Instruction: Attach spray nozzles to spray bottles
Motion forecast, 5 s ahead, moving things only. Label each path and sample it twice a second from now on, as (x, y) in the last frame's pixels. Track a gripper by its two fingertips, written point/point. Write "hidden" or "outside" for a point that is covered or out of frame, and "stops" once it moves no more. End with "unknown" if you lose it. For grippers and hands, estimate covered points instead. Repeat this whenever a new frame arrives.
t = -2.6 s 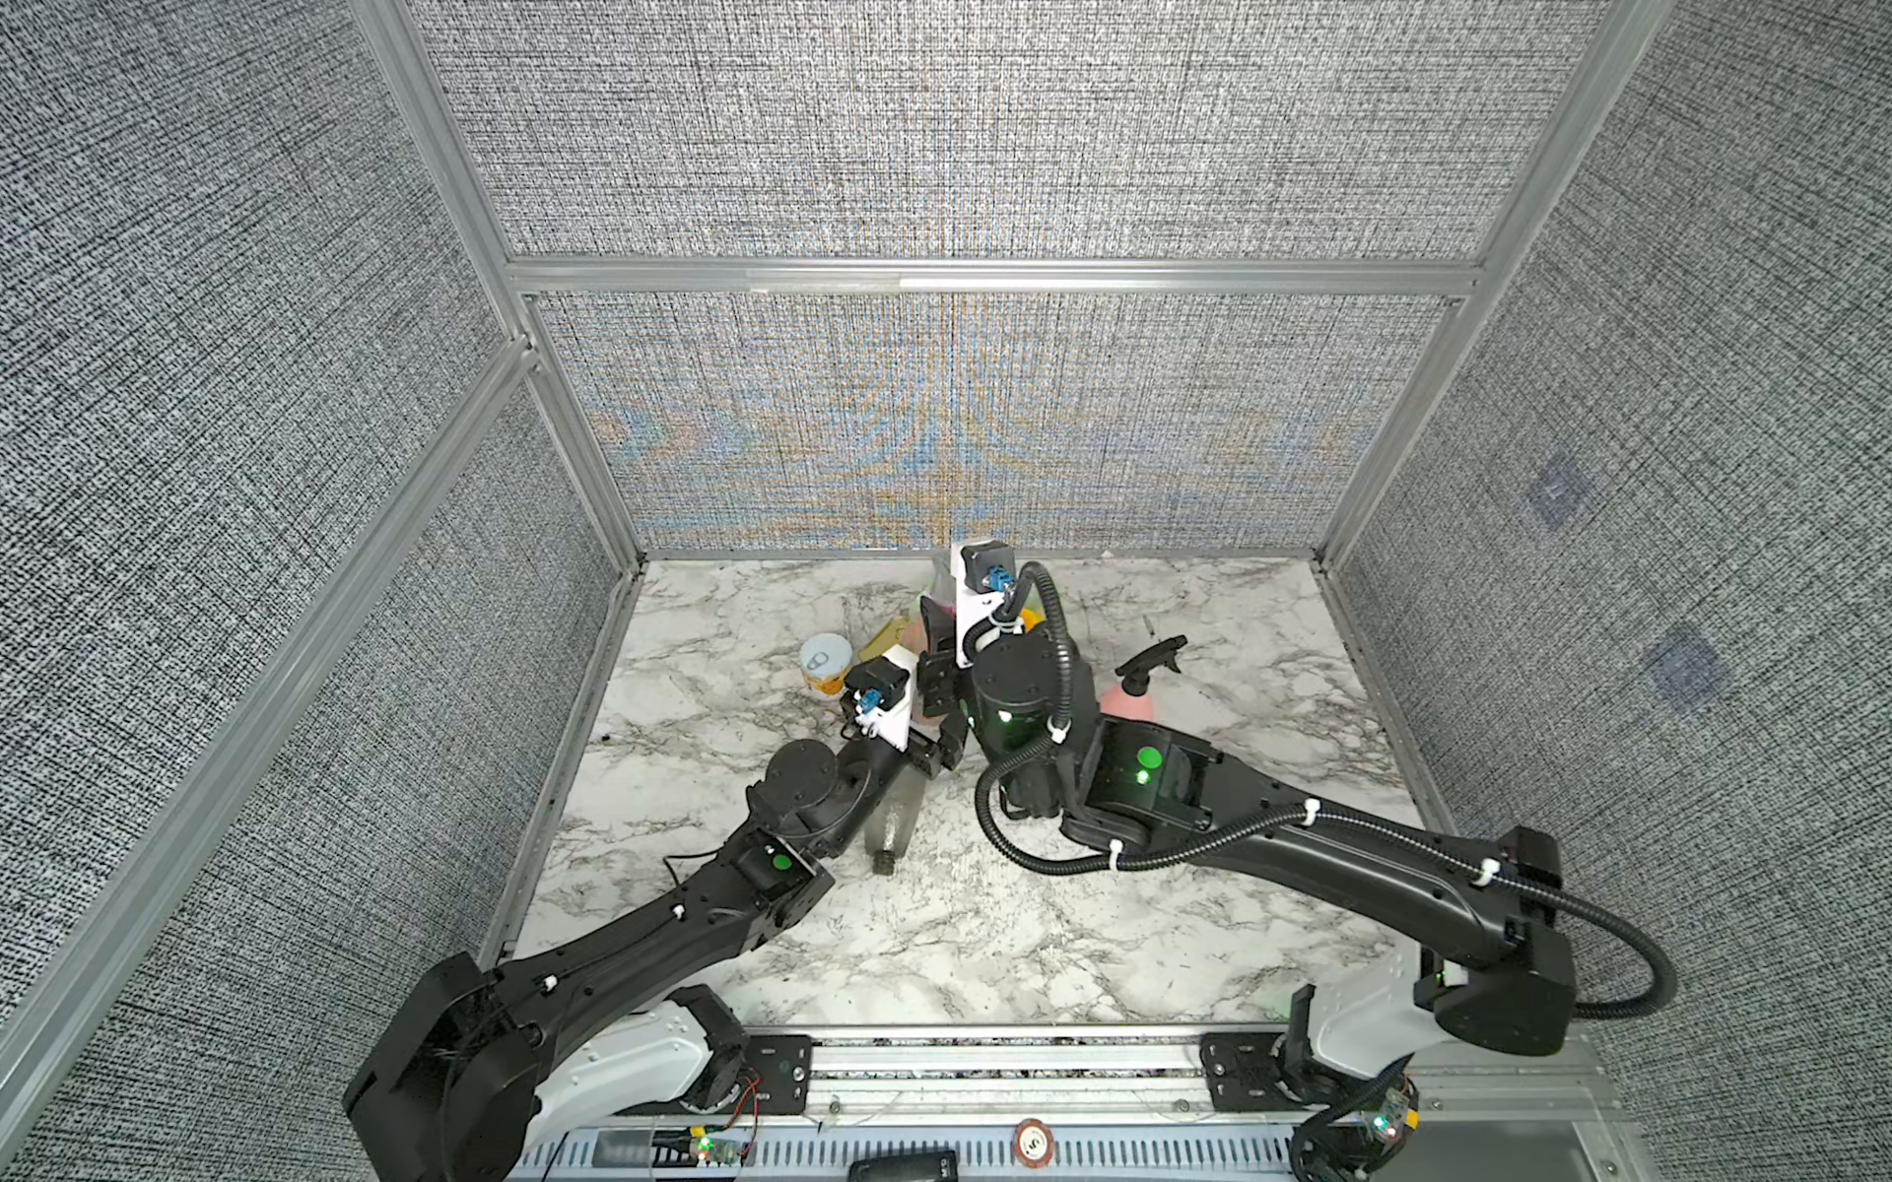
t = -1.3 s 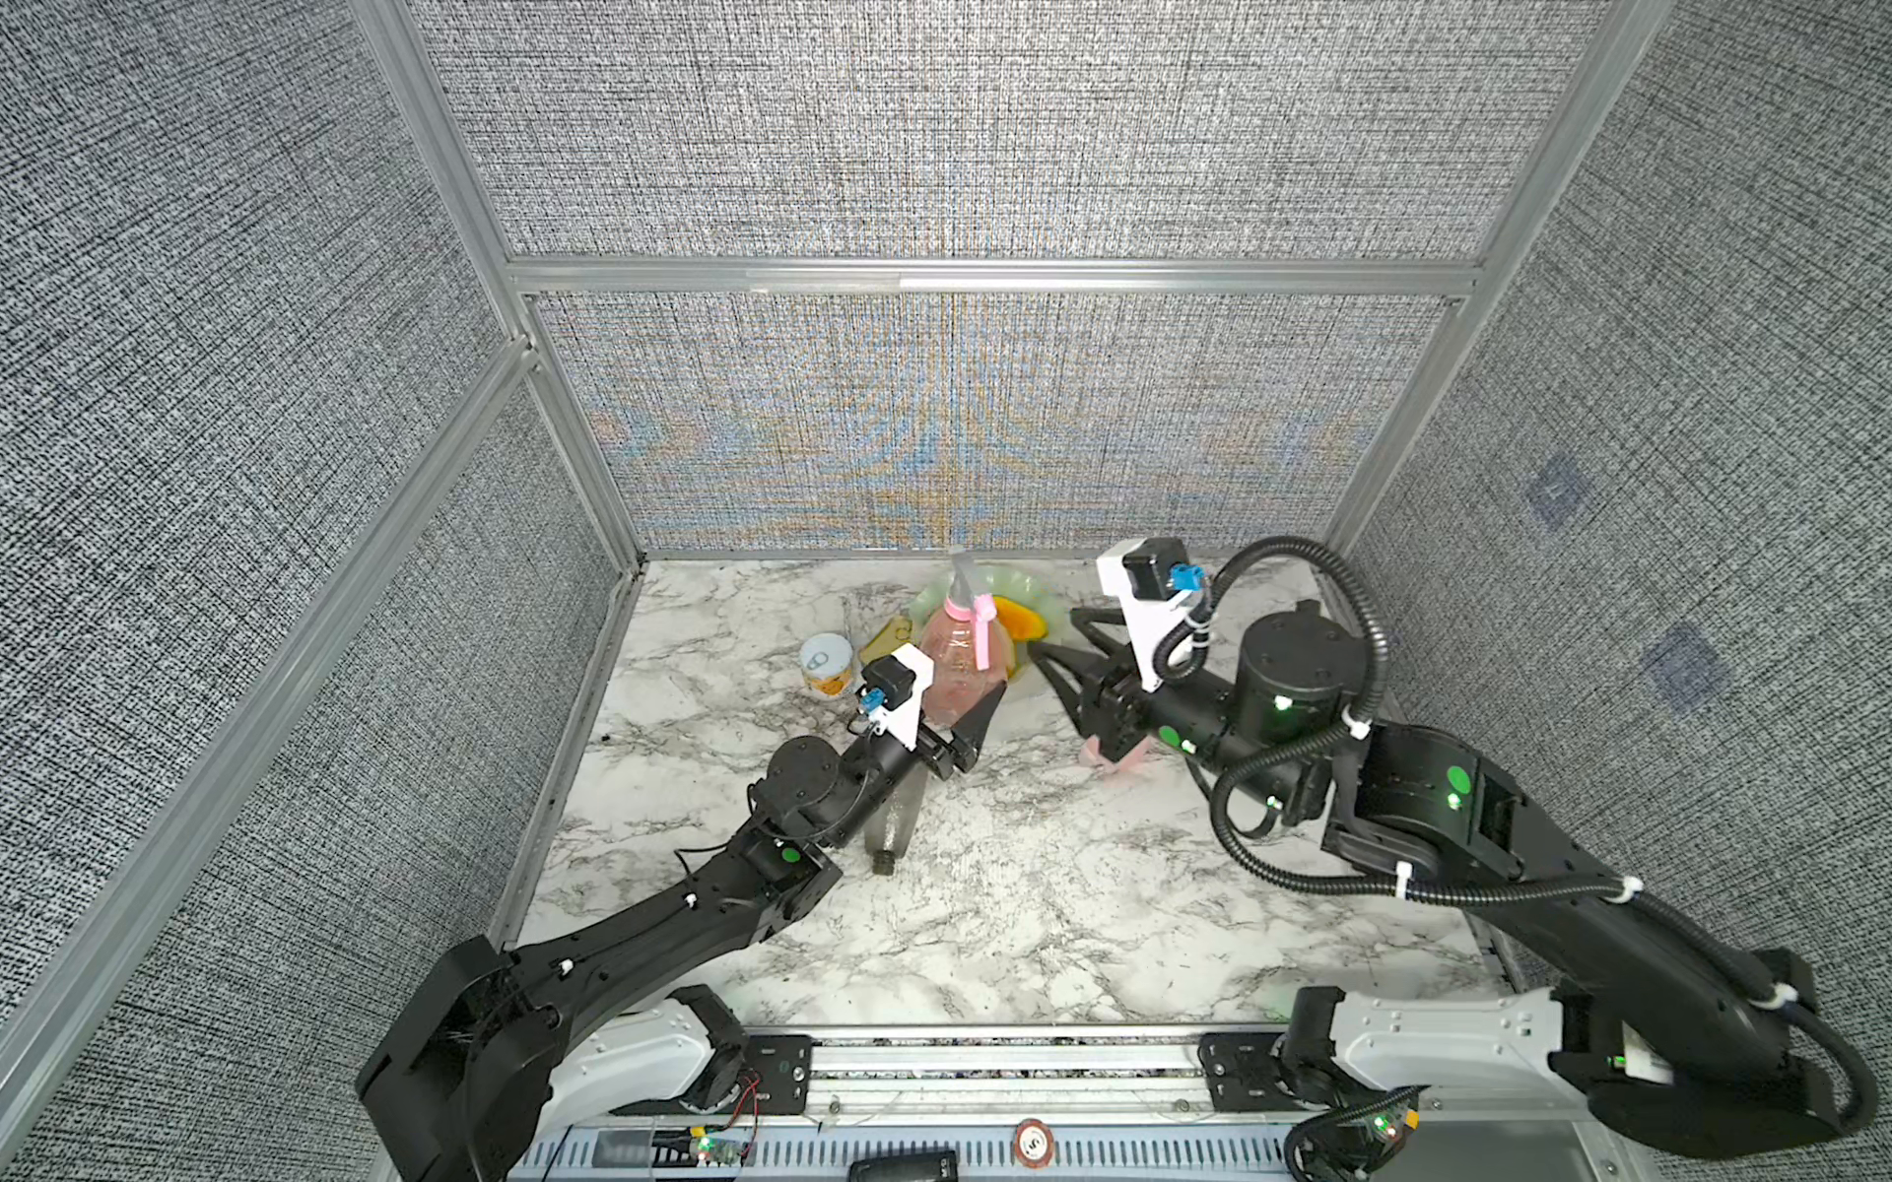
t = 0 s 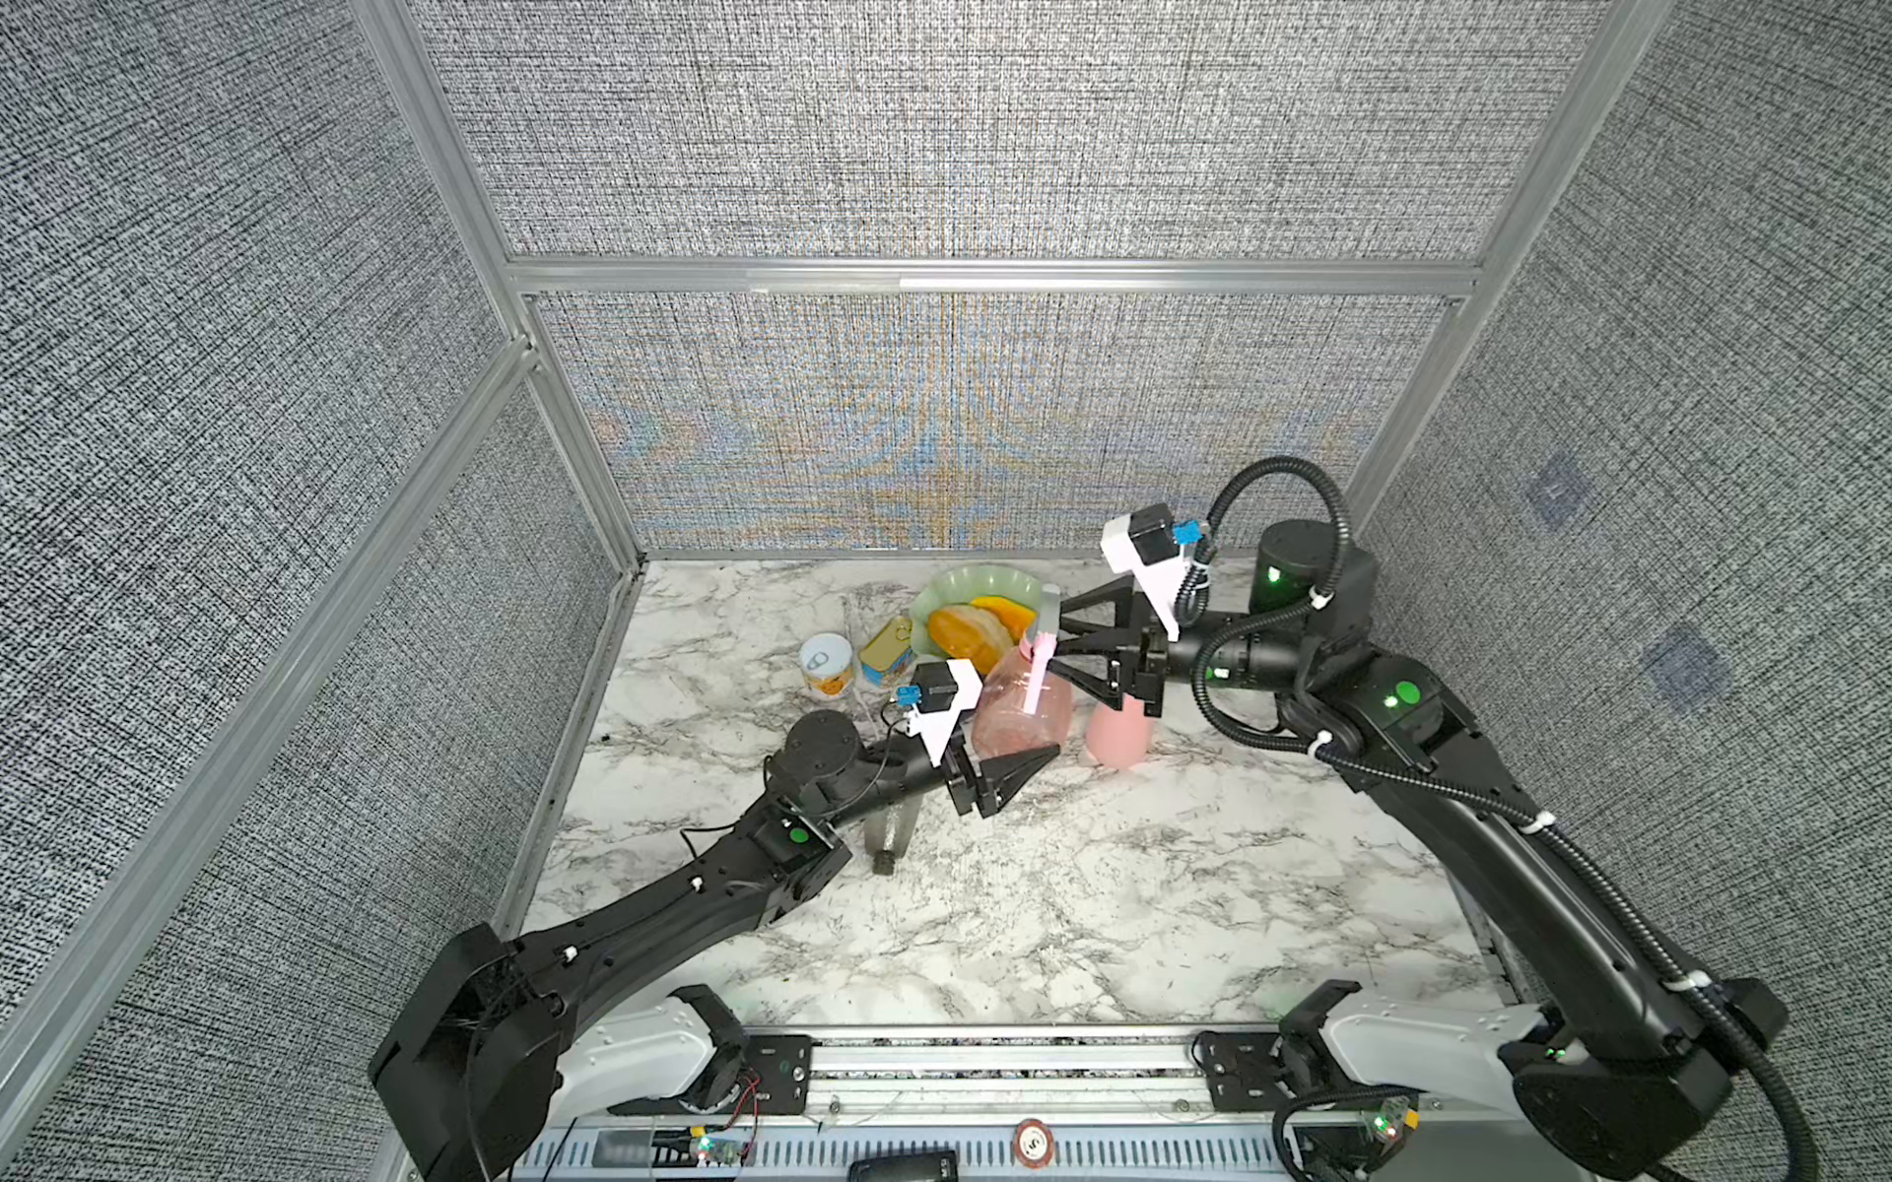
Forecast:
translucent pink spray bottle: (1020, 712) (1017, 708) (1014, 703) (997, 697) (981, 689) (969, 683) (958, 680) stops
grey and pink spray nozzle: (1041, 641) (1039, 636) (1038, 629) (1010, 616) (987, 605) (970, 594) stops
robot's left gripper: (1021, 681)/(1056, 746) (1020, 681)/(1056, 745) (1013, 675)/(1053, 736) (988, 670)/(1035, 723) (973, 669)/(1024, 718) (956, 657)/(1012, 701) (940, 657)/(998, 696) stops
robot's right gripper: (1032, 652)/(1042, 616) (1031, 654)/(1037, 631) (1024, 645)/(1033, 626) (1004, 630)/(1021, 617) (991, 624)/(1010, 615) (974, 611)/(998, 604) (961, 601)/(987, 597) (962, 595)/(988, 592) (965, 603)/(1001, 593) (948, 616)/(991, 601) (941, 634)/(989, 613)

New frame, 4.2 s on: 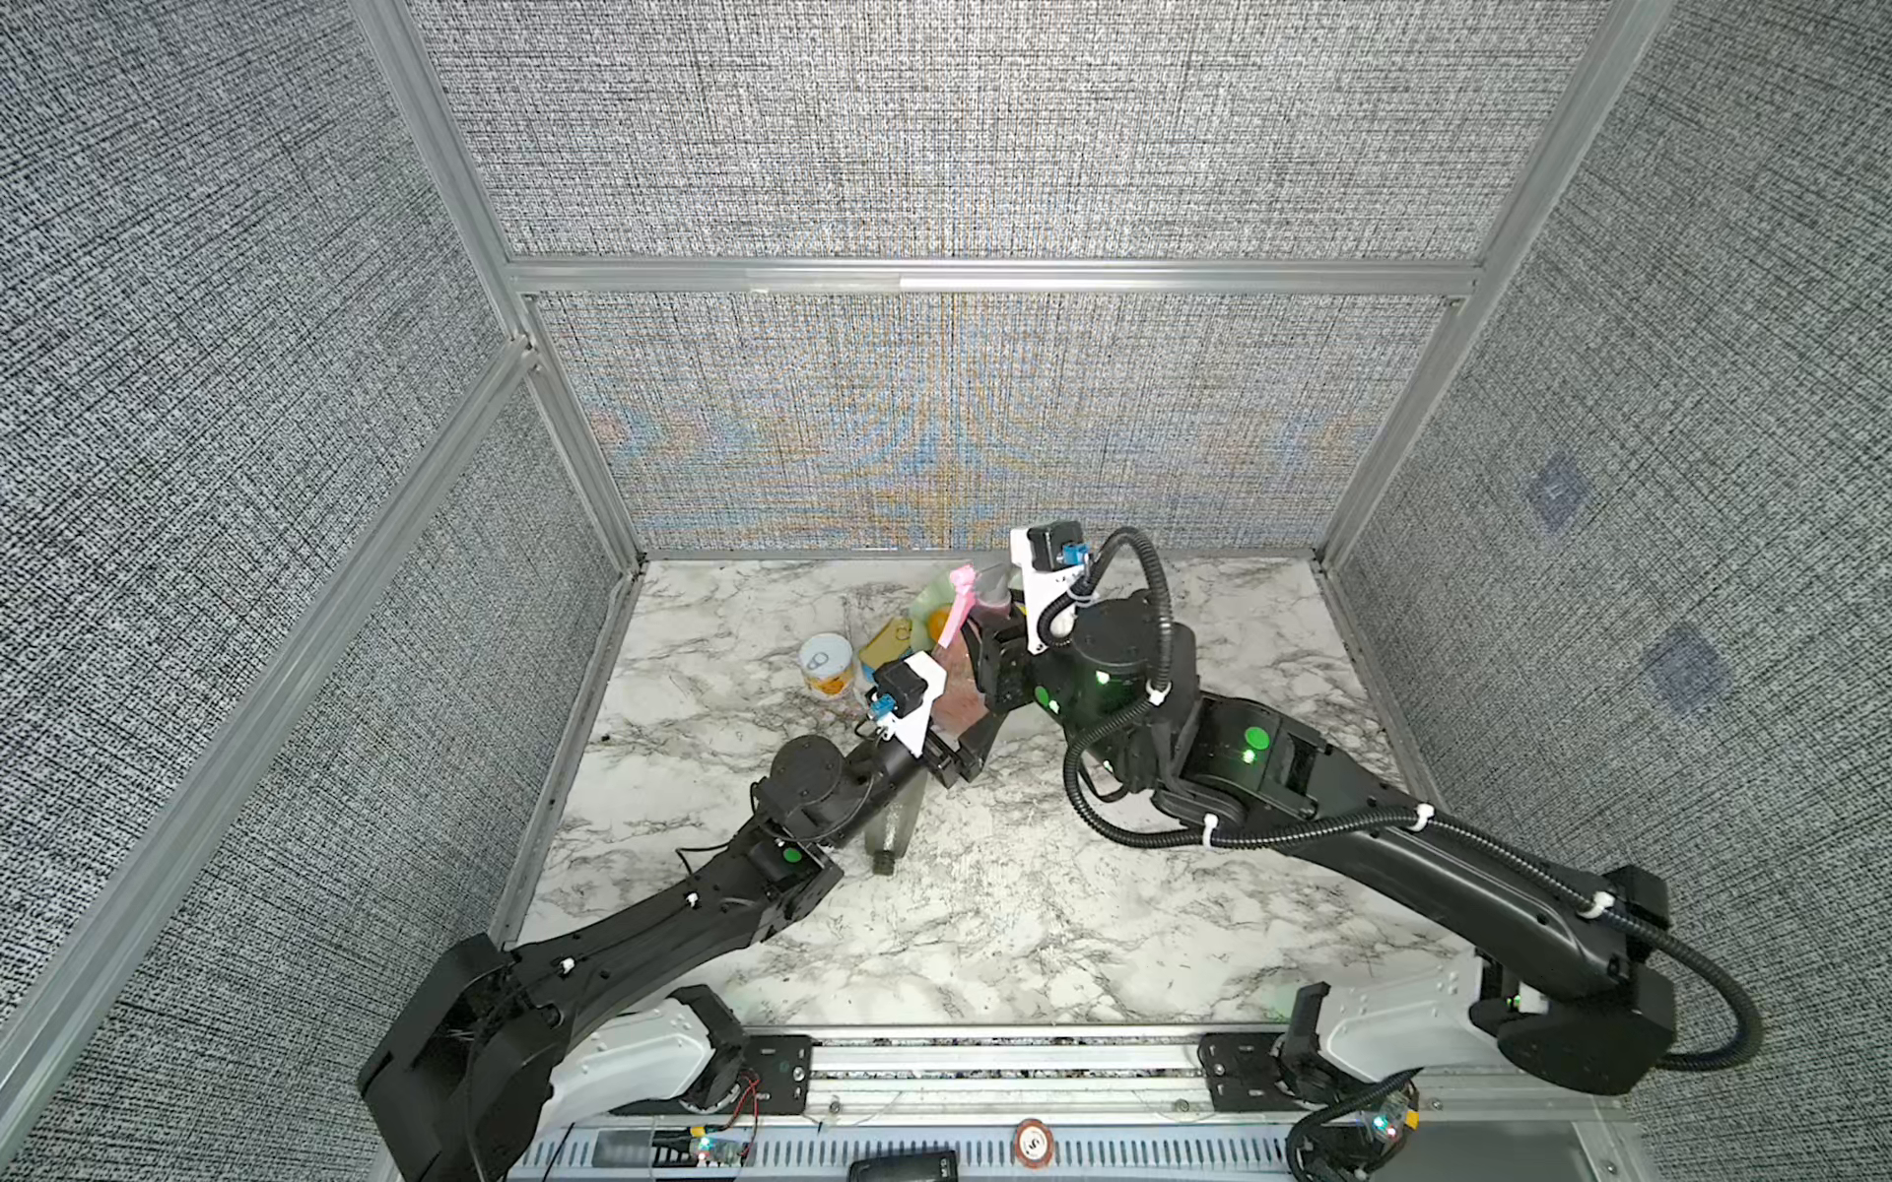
robot's right gripper: (956, 609)/(997, 596) (944, 621)/(988, 604) (951, 647)/(1002, 623) (1020, 656)/(1058, 622) (1004, 651)/(1021, 605) (985, 628)/(999, 587) (980, 620)/(988, 592) (980, 615)/(985, 600) (955, 615)/(966, 598) stops

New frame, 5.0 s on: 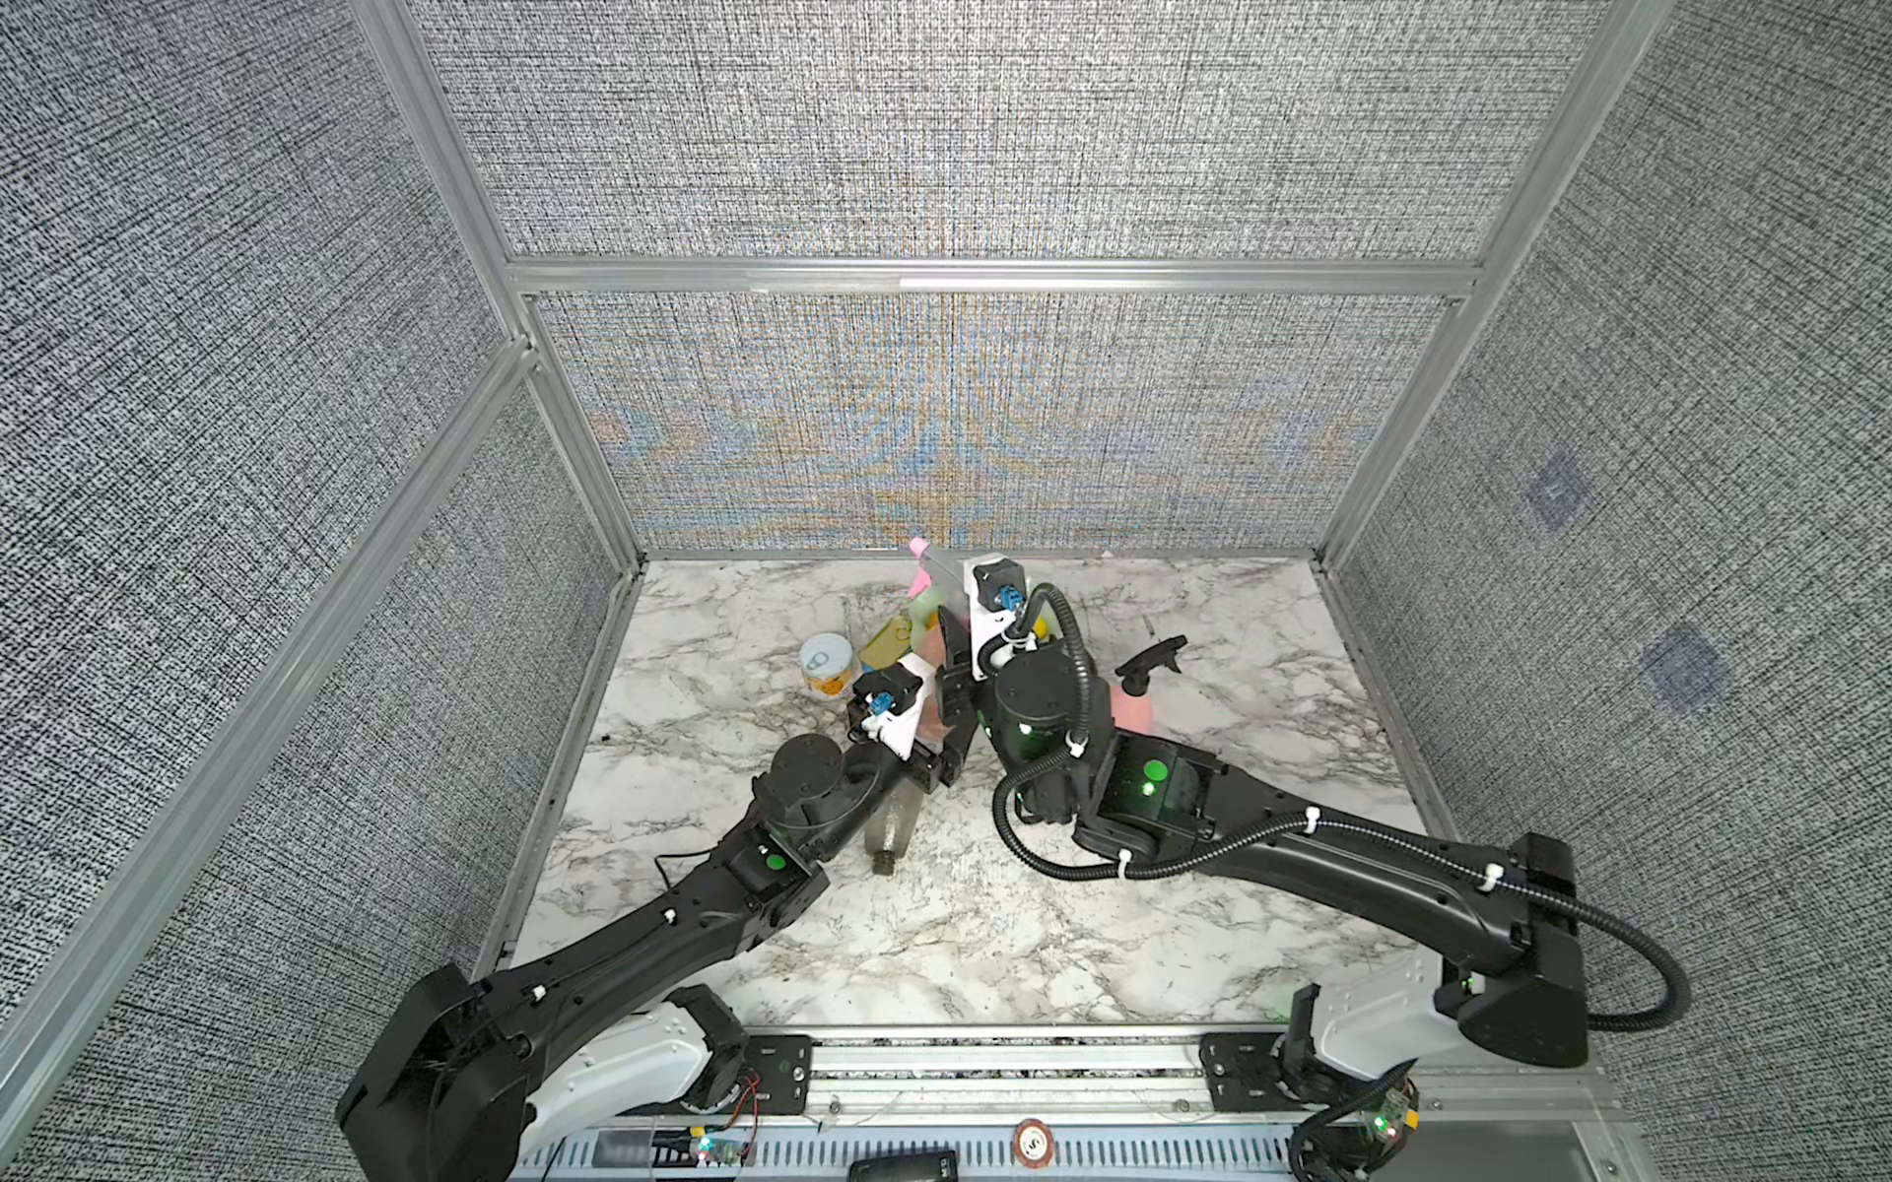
robot's right gripper: (941, 617)/(966, 611) (933, 617)/(969, 606) (929, 652)/(986, 621) (981, 646)/(1032, 604) (965, 635)/(995, 589) (952, 621)/(970, 592) (962, 618)/(970, 603) (939, 612)/(954, 599) (923, 599)/(948, 593) (923, 593)/(951, 588) (912, 609)/(968, 592)

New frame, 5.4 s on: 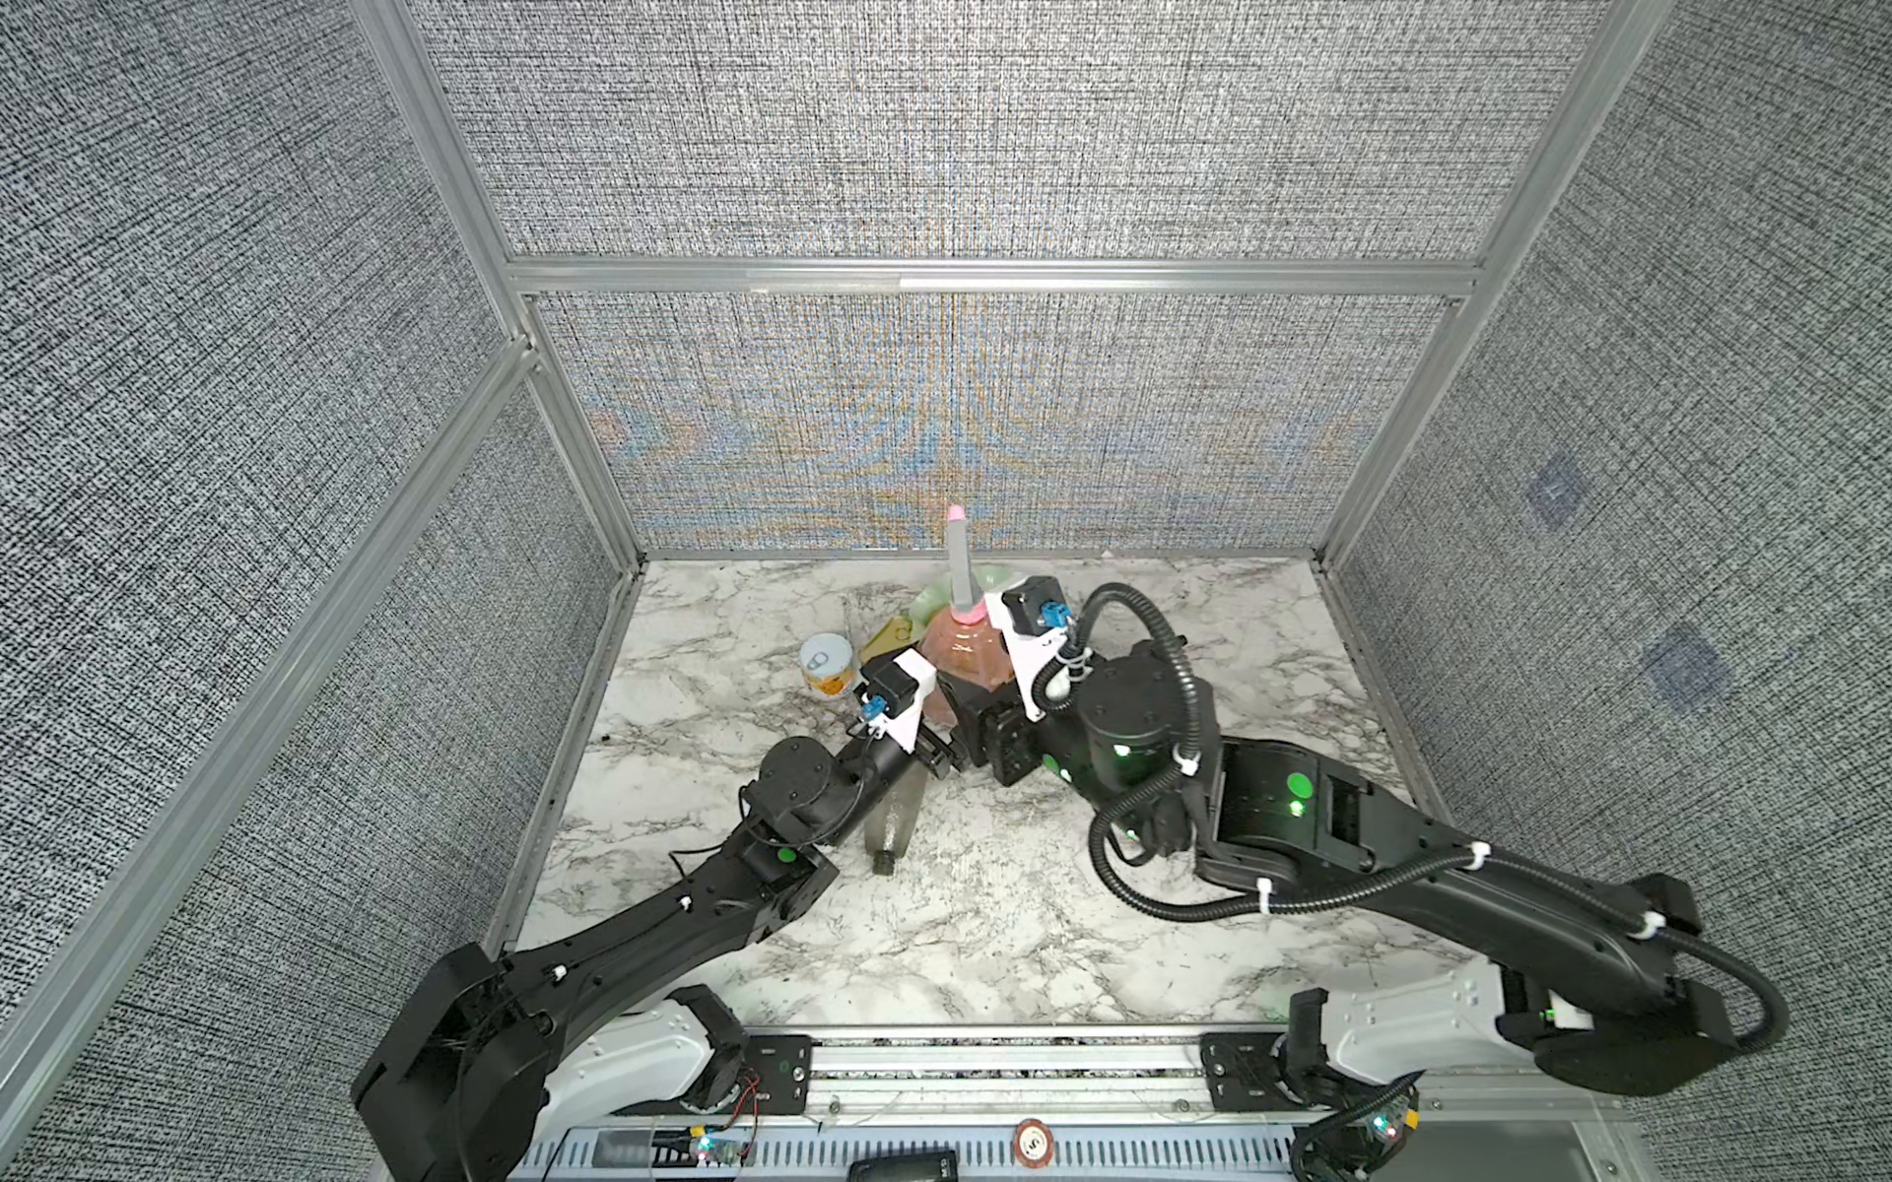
translucent pink spray bottle: (958, 668) (979, 677) (986, 682) (987, 683) (990, 685) (990, 691) (976, 687) (964, 683) stops
grey and pink spray nozzle: (961, 561) (987, 576) (995, 579) (994, 579) (1000, 579) (1008, 585) (998, 585) (991, 586) (990, 594) (979, 600) (998, 603)
robot's left gripper: (944, 636)/(1002, 685) (966, 649)/(1019, 704) (975, 652)/(1025, 710) (975, 651)/(1025, 709) (976, 651)/(1026, 711) (976, 658)/(1025, 716) (967, 660)/(1018, 712) (949, 664)/(1003, 708) (952, 652)/(1006, 701) stops
robot's right gripper: (941, 675)/(1000, 640) (1036, 655)/(1060, 621) (1010, 636)/(1020, 595) (988, 636)/(994, 602) (990, 626)/(992, 615) (986, 638)/(991, 620) (963, 638)/(976, 620) (949, 630)/(972, 620) (952, 634)/(986, 620) (952, 678)/(1006, 644) (1039, 676)/(1099, 624)

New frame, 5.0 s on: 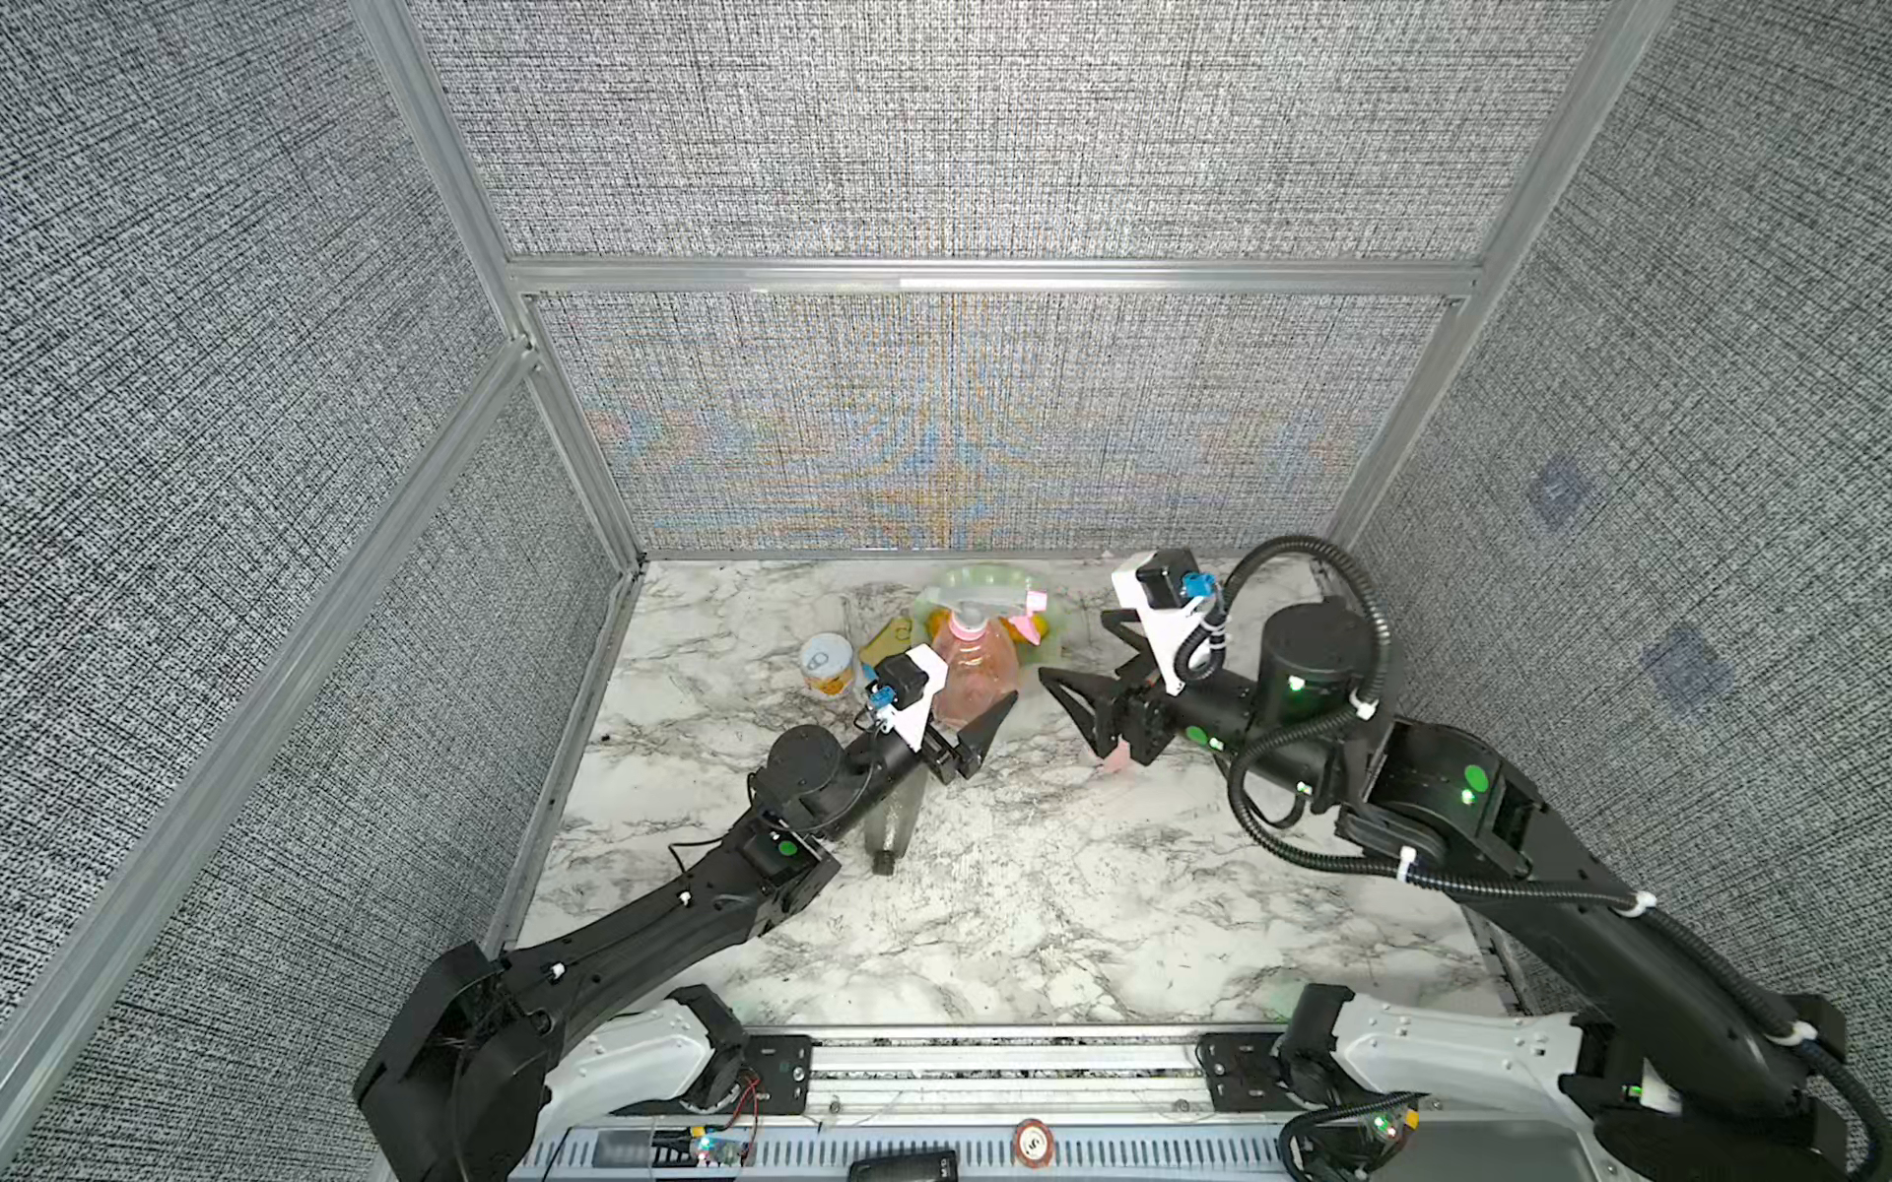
translucent pink spray bottle: (973, 671) (985, 680) (990, 683) (990, 683) (970, 684) (950, 685) (934, 686) (939, 672) (952, 666) (993, 685) (1009, 698)
grey and pink spray nozzle: (999, 603) (1005, 606) (1011, 606) (1008, 606) (989, 606) (970, 606) (952, 606) (947, 606) (958, 612) (1003, 628) (1023, 637)
robot's left gripper: (960, 643)/(1015, 694) (979, 649)/(1029, 704) (981, 651)/(1030, 705) (978, 656)/(1027, 709) (958, 658)/(1011, 706) (923, 658)/(981, 697) (901, 653)/(962, 688) (913, 633)/(977, 672) (929, 634)/(990, 675) (991, 647)/(1038, 705) (1011, 668)/(1051, 728)
robot's right gripper: (1040, 672)/(1098, 619) (992, 648)/(1021, 591) (975, 623)/(988, 597) (974, 618)/(981, 605) (957, 619)/(969, 609) (931, 612)/(946, 607) (906, 604)/(936, 599) (899, 610)/(953, 596) (928, 610)/(991, 585) (1056, 680)/(1113, 633) (986, 695)/(1024, 640)

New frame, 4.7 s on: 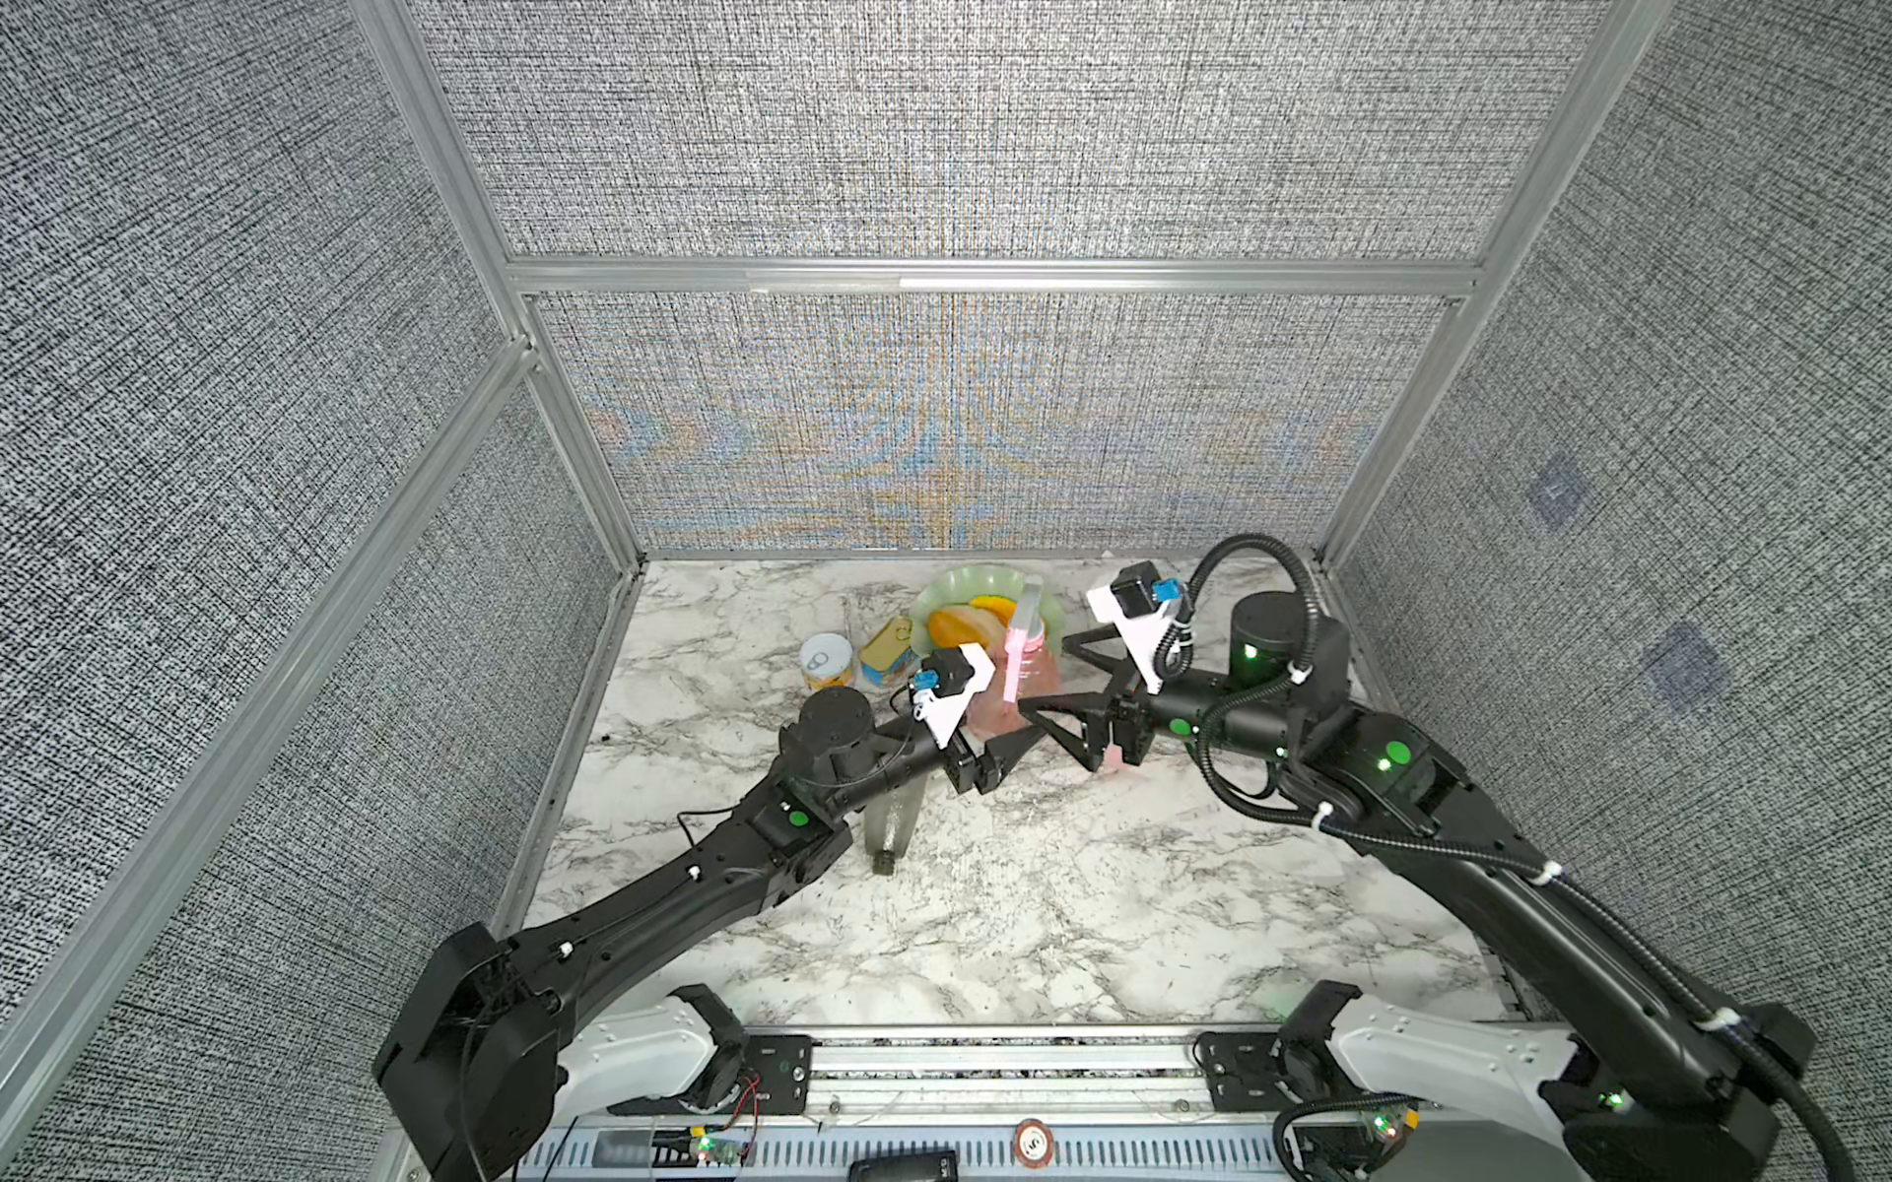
translucent pink spray bottle: (1011, 694) (1008, 700) (1002, 700) (990, 674) (973, 671) (963, 668) (968, 668) (979, 675) (977, 674) stops
grey and pink spray nozzle: (1023, 635) (1023, 638) (1026, 632) (1026, 609) (1008, 611) (1000, 607) (1002, 606) (1012, 613) (1004, 608) (991, 599) (978, 590)
robot's left gripper: (1008, 662)/(1049, 722) (1011, 668)/(1050, 728) (1000, 656)/(1051, 729) (967, 654)/(1025, 719) (973, 648)/(1021, 700) stops
robot's right gripper: (1020, 702)/(1062, 644) (981, 689)/(1009, 646) (979, 679)/(1002, 642) (973, 650)/(996, 615) (950, 663)/(974, 626) (958, 679)/(989, 626) (1007, 676)/(1031, 635) (1005, 639)/(1020, 604) (997, 631)/(1008, 599) (991, 625)/(997, 608) (968, 618)/(979, 603)

